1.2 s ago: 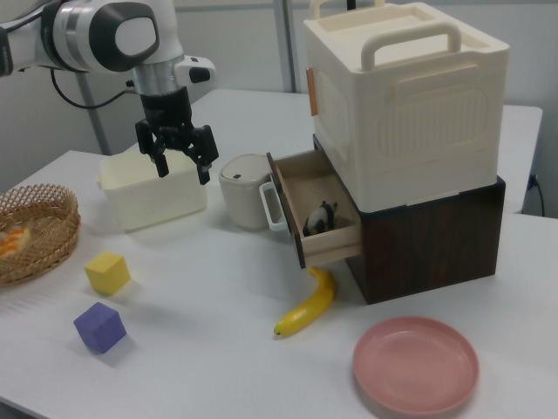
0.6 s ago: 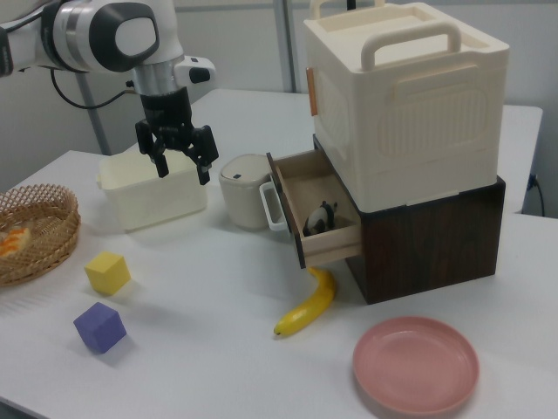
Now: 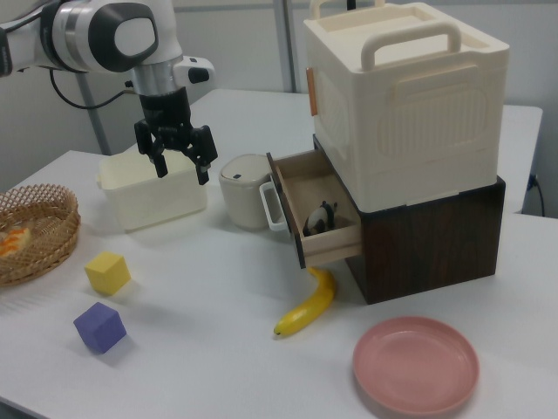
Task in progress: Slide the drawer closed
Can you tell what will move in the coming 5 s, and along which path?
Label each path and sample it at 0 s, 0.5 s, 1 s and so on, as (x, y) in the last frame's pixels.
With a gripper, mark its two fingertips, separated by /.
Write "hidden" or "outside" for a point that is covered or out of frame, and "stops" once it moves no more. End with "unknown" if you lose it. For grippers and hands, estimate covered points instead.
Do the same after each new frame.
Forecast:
wooden drawer with white handle: (316, 206) (316, 206) (316, 206) (316, 206) (323, 204) (330, 203) (345, 199) (362, 196) stops
toy panda: (320, 219) (320, 219) (320, 219) (320, 219) (327, 217) (335, 216) (339, 215) hidden hidden hidden hidden
gripper: (204, 182)/(166, 176) (203, 183)/(167, 178) (193, 187)/(180, 185) (185, 193)/(181, 190) (206, 206)/(205, 205) (254, 219)/(254, 218) (308, 212)/(308, 211) (317, 212)/(316, 211) (317, 209)/(317, 208) (322, 206)/(321, 205) (323, 201)/(315, 192)

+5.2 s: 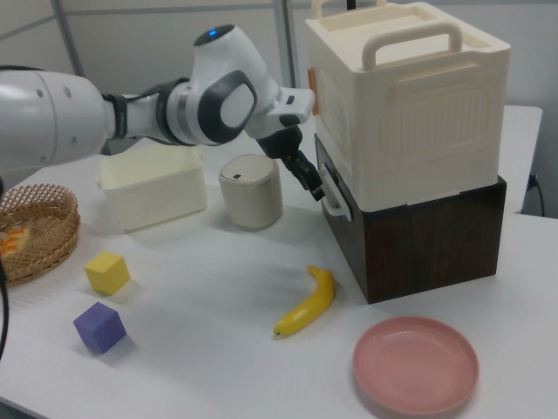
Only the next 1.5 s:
gripper: (321, 197)/(311, 188) (285, 199)/(261, 187) (236, 193)/(208, 185) (199, 193)/(168, 185)

